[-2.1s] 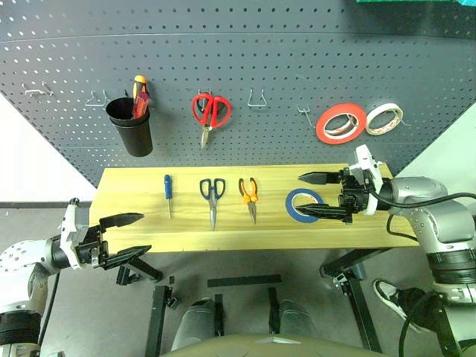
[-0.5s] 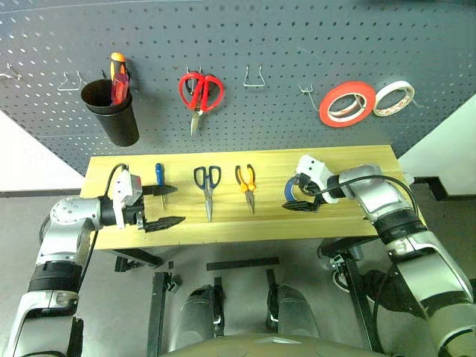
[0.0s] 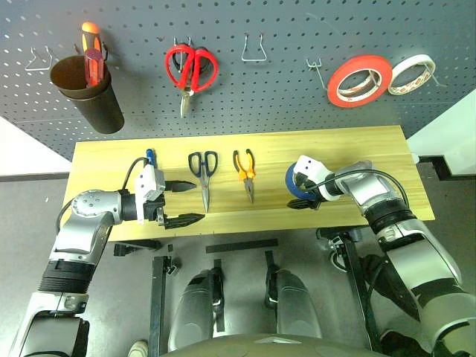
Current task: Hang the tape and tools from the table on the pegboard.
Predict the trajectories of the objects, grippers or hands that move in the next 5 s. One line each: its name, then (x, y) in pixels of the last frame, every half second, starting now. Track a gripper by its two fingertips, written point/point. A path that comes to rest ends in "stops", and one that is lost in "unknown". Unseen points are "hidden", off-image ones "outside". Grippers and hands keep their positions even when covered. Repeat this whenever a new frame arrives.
blue tape roll: (306, 181) (298, 181) (304, 149) (312, 107) (307, 101) (298, 106) (297, 107) (296, 107) (296, 107) (305, 86) (308, 77)
orange and black pliers: (246, 173) (246, 173) (247, 177) (248, 181) (245, 185) (242, 188) (242, 188) (242, 188) (242, 188) (242, 175) (239, 170)
blue-handled scissors: (204, 176) (204, 176) (205, 179) (206, 182) (205, 187) (203, 190) (202, 190) (202, 190) (202, 190) (201, 178) (199, 174)
blue screwdriver: (153, 170) (153, 170) (155, 173) (157, 176) (157, 181) (156, 186) (155, 187) (155, 187) (155, 187) (149, 174) (147, 169)
left gripper: (197, 186)/(205, 216) (199, 187)/(207, 216) (194, 170)/(203, 201) (187, 145)/(197, 178) (185, 135)/(197, 168) (187, 130)/(200, 162) (186, 137)/(199, 168) (180, 153)/(194, 181) (175, 168)/(189, 193) (175, 173)/(189, 198) (173, 177)/(188, 202)
right gripper: (295, 184)/(287, 205) (293, 190)/(289, 199) (297, 163)/(292, 173) (303, 127)/(295, 140) (298, 119)/(289, 131) (288, 121)/(280, 130) (283, 130)/(273, 139) (277, 145)/(261, 156) (271, 161)/(249, 173) (256, 161)/(235, 170) (247, 163)/(230, 171)

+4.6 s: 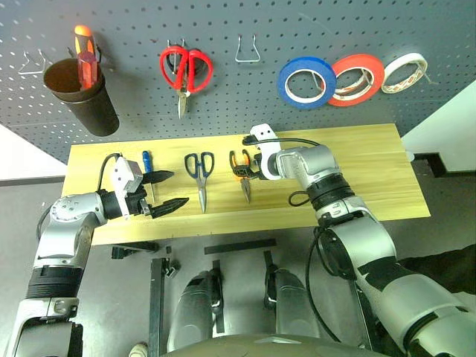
blue tape roll: (306, 83) (308, 77) (311, 72) (316, 74) (317, 85) (304, 103) (291, 113) (291, 114) stops
orange and black pliers: (242, 173) (239, 170) (236, 167) (241, 162) (256, 132) (250, 68) (237, 28) (231, 34) (236, 56) (242, 78) (246, 79)
blue-handled scissors: (200, 176) (199, 173) (199, 171) (202, 172) (205, 176) (204, 187) (199, 194) (200, 195) stops
blue screwdriver: (149, 172) (147, 169) (146, 166) (149, 166) (154, 169) (156, 182) (152, 190) (153, 191) stops
left gripper: (175, 173)/(189, 199) (172, 178)/(188, 203) (170, 182)/(186, 206) (166, 173)/(183, 198) (158, 149)/(178, 177) (148, 119)/(172, 149) (142, 101)/(168, 132) (151, 113)/(176, 144) (153, 120)/(177, 150) (156, 128)/(180, 155) (168, 150)/(192, 170)
right gripper: (254, 161)/(233, 170) (246, 163)/(230, 172) (239, 165)/(227, 173) (245, 162)/(236, 168) (260, 135)/(249, 141) (255, 74)/(241, 79) (241, 29)/(225, 33) (236, 40)/(220, 44) (242, 45)/(221, 55) (262, 32)/(228, 52) (285, 58)/(257, 82)

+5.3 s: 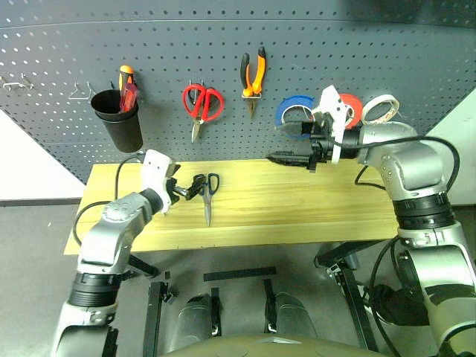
blue tape roll: (299, 117) (303, 105) (313, 85) (312, 84) (312, 84) (315, 85) (309, 98) (304, 106) (303, 109) (300, 112) (300, 115)
orange and black pliers: (252, 80) (252, 65) (257, 42) (256, 40) (255, 40) (259, 41) (257, 56) (254, 68) (253, 71) (252, 75) (252, 78)
blue-handled scissors: (207, 195) (205, 188) (205, 176) (205, 176) (202, 176) (205, 161) (201, 137) (199, 110) (197, 100) (200, 112) (201, 117)
blue screwdriver: (161, 190) (158, 183) (153, 170) (153, 170) (153, 170) (154, 170) (158, 177) (160, 183) (160, 185) (161, 188) (162, 189)
left gripper: (180, 166)/(205, 178) (185, 186)/(207, 195) (191, 186)/(211, 190) (195, 187)/(210, 189) (199, 187)/(205, 188) (197, 176)/(203, 179) (189, 154)/(198, 160) (188, 130)/(196, 137) (185, 120)/(193, 127) (183, 121)/(203, 133) (157, 135)/(188, 148)
right gripper: (275, 128)/(266, 157) (273, 146)/(265, 174) (279, 143)/(271, 170) (283, 146)/(274, 172) (287, 140)/(276, 166) (288, 122)/(278, 151) (294, 97)/(284, 128) (298, 84)/(286, 117) (298, 82)/(286, 115) (299, 81)/(288, 114) (290, 105)/(279, 138)

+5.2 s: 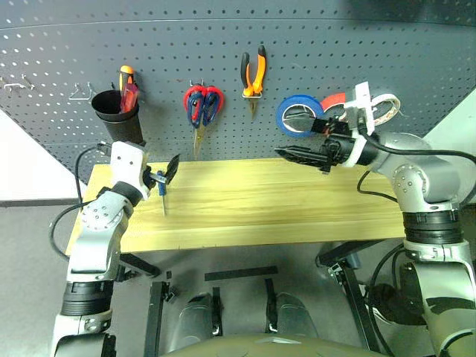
blue tape roll: (300, 116) (307, 110) (315, 97) (322, 85) (323, 82) (323, 82) (325, 88) (313, 105) (308, 115) stops
orange and black pliers: (253, 80) (258, 71) (263, 55) (267, 39) (266, 35) (267, 36) (271, 42) (264, 63) (263, 75) stops
blue-handled scissors: (202, 118) (205, 110) (205, 97) (202, 85) (201, 83) (201, 83) (207, 87) (209, 105) (210, 113) stops
blue screwdriver: (162, 190) (162, 183) (161, 174) (158, 166) (156, 165) (157, 167) (168, 154) (152, 92) (107, 27) (105, 34) (117, 86)
left gripper: (144, 141)/(179, 154) (136, 162)/(166, 170) (134, 169)/(160, 173) (141, 166)/(164, 169) (148, 166)/(164, 168) (154, 167)/(161, 169) (166, 157)/(175, 160) (147, 99)/(162, 104) (100, 29)/(118, 30) (98, 36)/(115, 37) (85, 33)/(125, 47)
right gripper: (286, 118)/(274, 150) (260, 133)/(253, 161) (248, 138)/(242, 166) (252, 143)/(245, 169) (260, 147)/(252, 173) (264, 145)/(258, 172) (278, 119)/(274, 148) (287, 81)/(285, 113) (281, 85)/(279, 119) (285, 88)/(279, 120) (289, 91)/(282, 123)

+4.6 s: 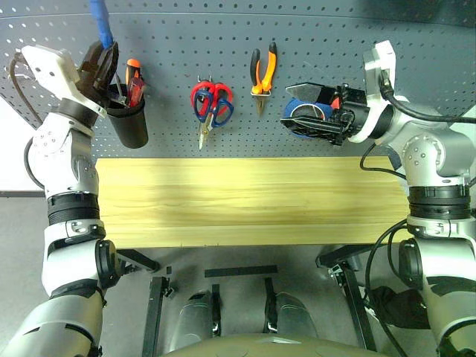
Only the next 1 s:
blue screwdriver: (106, 38) (120, 98) (117, 99)
left gripper: (100, 42)/(117, 42) (81, 30)/(127, 48) (150, 111)/(171, 139)
right gripper: (286, 89)/(280, 120) (289, 92)/(283, 124) (296, 123)/(289, 153)

